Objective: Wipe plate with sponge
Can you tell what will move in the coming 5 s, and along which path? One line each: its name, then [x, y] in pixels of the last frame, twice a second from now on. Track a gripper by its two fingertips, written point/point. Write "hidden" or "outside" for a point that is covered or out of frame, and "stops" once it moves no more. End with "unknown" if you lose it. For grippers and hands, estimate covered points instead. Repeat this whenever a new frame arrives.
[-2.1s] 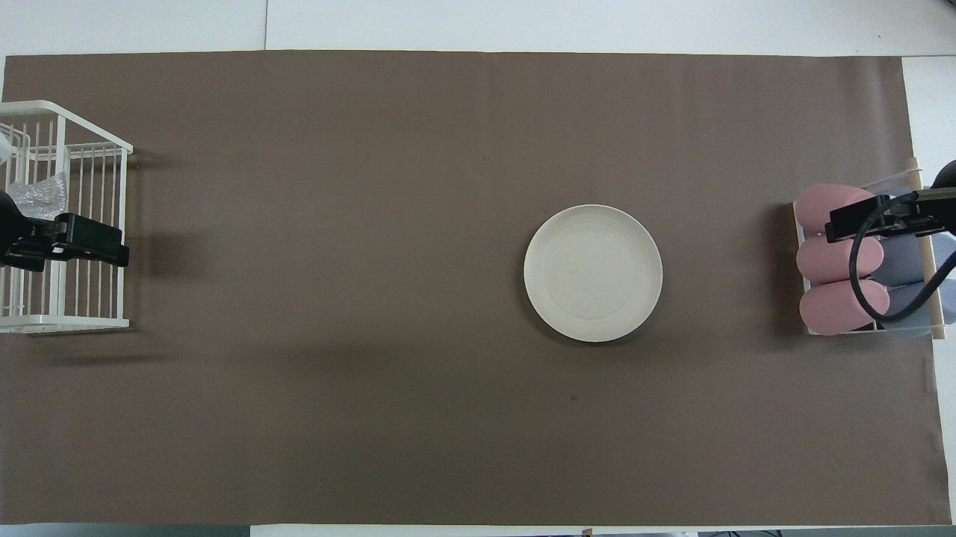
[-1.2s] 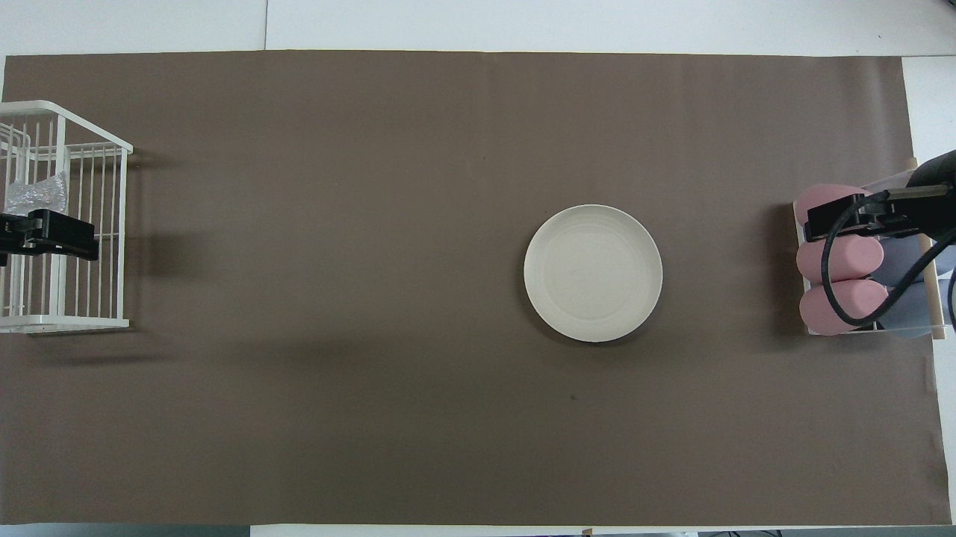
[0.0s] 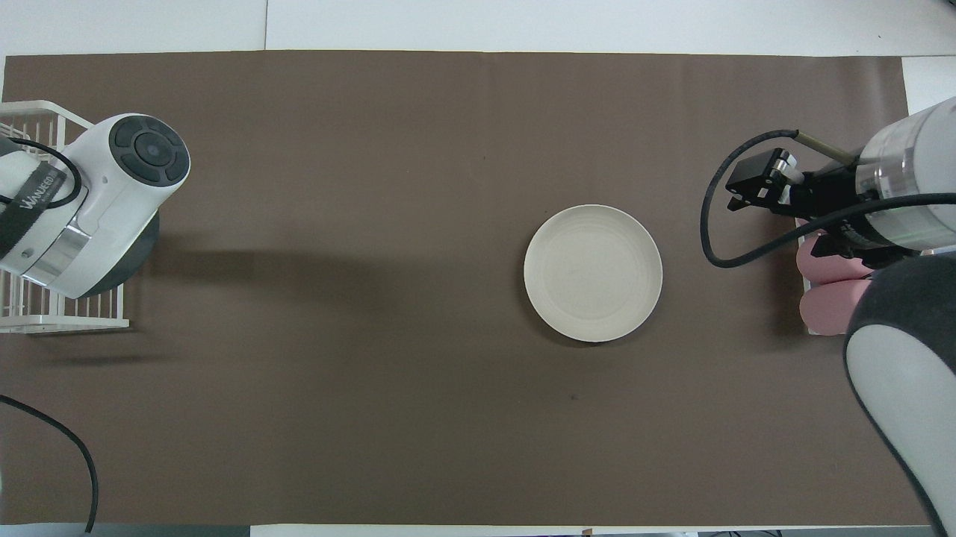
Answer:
silver mesh sponge: hidden hidden hidden hidden [9, 248] [90, 256] [212, 280] [311, 303] [360, 322] [375, 342] [375, 343]
robot's left gripper: [87, 215]/[6, 204] [93, 212]/[14, 201] [60, 211]/[30, 207] [24, 198]/[19, 197] [6, 228]/[0, 228] [73, 247]/[70, 249] [205, 278]/[204, 280] [301, 293]/[300, 294] [354, 333]/[354, 333] [360, 344]/[361, 344] [358, 344]/[359, 344]
robot's right gripper: [812, 244]/[734, 201] [686, 288]/[634, 219] [563, 258]/[534, 181] [529, 281]/[499, 204] [507, 303]/[484, 223] [491, 328]/[472, 246] [475, 337]/[456, 255] [442, 363]/[422, 284] [409, 373]/[397, 293] [420, 391]/[409, 315] [416, 396]/[405, 320]

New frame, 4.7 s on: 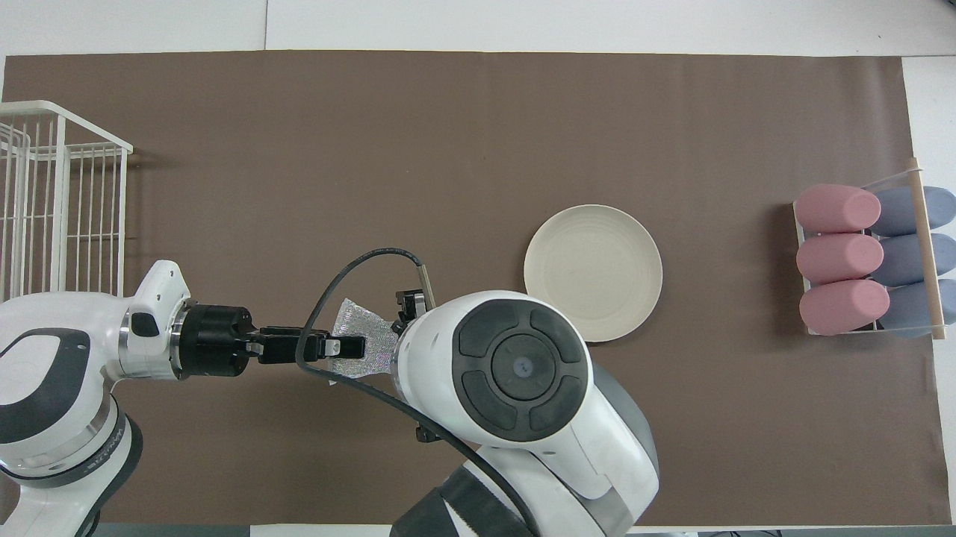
silver mesh sponge: [376, 343] [375, 343] [372, 346] [374, 353] [431, 354] [511, 315] [569, 290] [575, 297] [587, 293] [571, 299] [575, 297]
robot's left gripper: [359, 344]/[360, 344] [358, 344]/[358, 344] [358, 345]/[359, 345] [360, 351]/[361, 350] [343, 352]/[353, 347] [338, 349]/[349, 343] [319, 352]/[304, 349] [242, 342]/[206, 335] [232, 303]/[188, 298] [249, 286]/[201, 277] [264, 280]/[213, 276]
robot's right gripper: [419, 399]/[407, 323] [409, 390]/[398, 315] [402, 378]/[393, 333] [397, 357]/[395, 350] [462, 343]/[458, 337] [565, 283]/[562, 278] [592, 286]/[589, 282] [587, 288]/[585, 284] [612, 277]/[609, 274] [575, 293]/[572, 289] [608, 278]/[605, 274]

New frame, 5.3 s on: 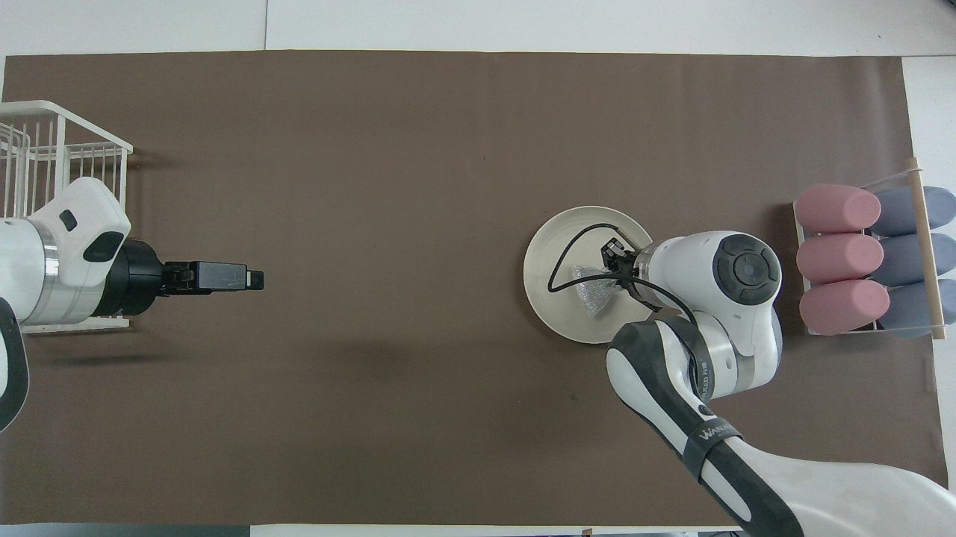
silver mesh sponge: [596, 289] [555, 305] [542, 282] [481, 298] [450, 331] [450, 331] [450, 331] [452, 332] [454, 332] [455, 327] [453, 317]
robot's left gripper: [257, 279]/[205, 282] [253, 276]/[201, 284] [253, 276]/[201, 284] [276, 282]/[227, 294] [347, 295]/[320, 311] [367, 322]/[363, 334] [408, 330]/[402, 341] [433, 329]/[426, 339] [452, 334]/[451, 336] [451, 331]/[450, 333] [441, 310]/[440, 312]
robot's right gripper: [614, 276]/[611, 272] [569, 295]/[566, 291] [563, 274]/[560, 270] [503, 291]/[500, 286] [476, 329]/[474, 323] [478, 329]/[476, 323] [478, 329]/[476, 323] [478, 329]/[476, 323] [480, 330]/[477, 323] [494, 346]/[472, 305] [658, 293]/[593, 245]

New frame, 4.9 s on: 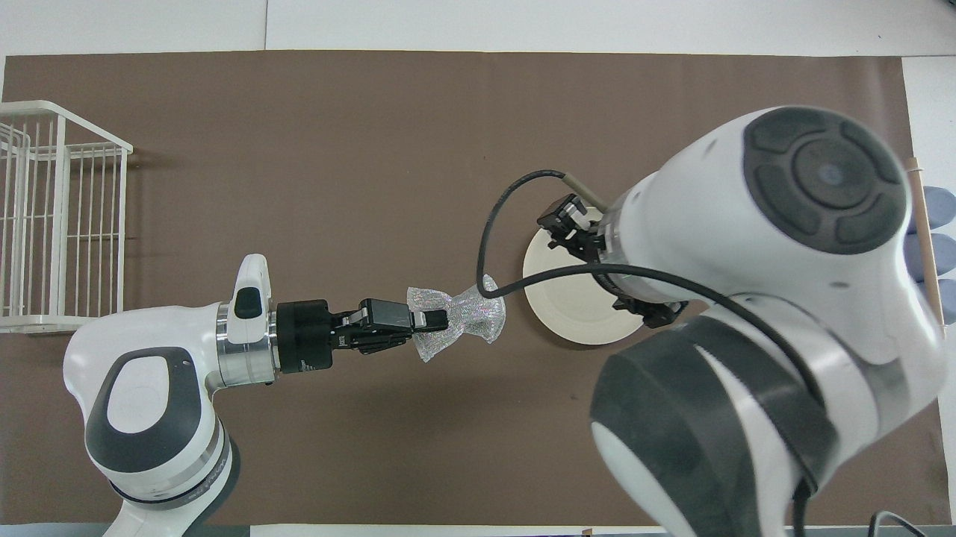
silver mesh sponge: [456, 318] [441, 318] [393, 322] [269, 314] [184, 316] hidden hidden hidden hidden [36, 213] [36, 213]
robot's left gripper: [443, 317]/[442, 318] [439, 316]/[437, 318] [397, 322]/[394, 324] [271, 305]/[266, 306] [161, 306]/[155, 307] [92, 266]/[86, 266] [45, 233]/[40, 232] [34, 205]/[29, 203] [31, 206]/[26, 205] [34, 209]/[24, 206] [64, 213]/outside
robot's right gripper: [609, 299]/[552, 243] [722, 289]/[643, 264] [813, 253]/[735, 253] [835, 241]/[756, 251] [872, 240]/[793, 247] [906, 242]/[827, 244] [907, 241]/[827, 243] [914, 235]/[833, 236] stops

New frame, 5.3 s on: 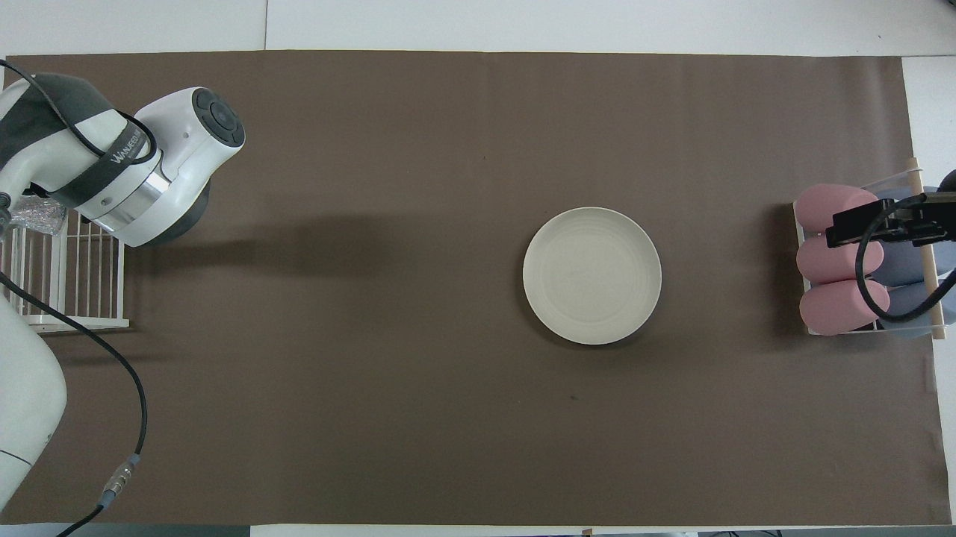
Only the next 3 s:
robot's left gripper: [78, 217]/[2, 197] [83, 216]/outside [83, 199]/outside [80, 220]/outside [102, 246]/[20, 262] [92, 239]/[8, 256] [106, 245]/[24, 261]

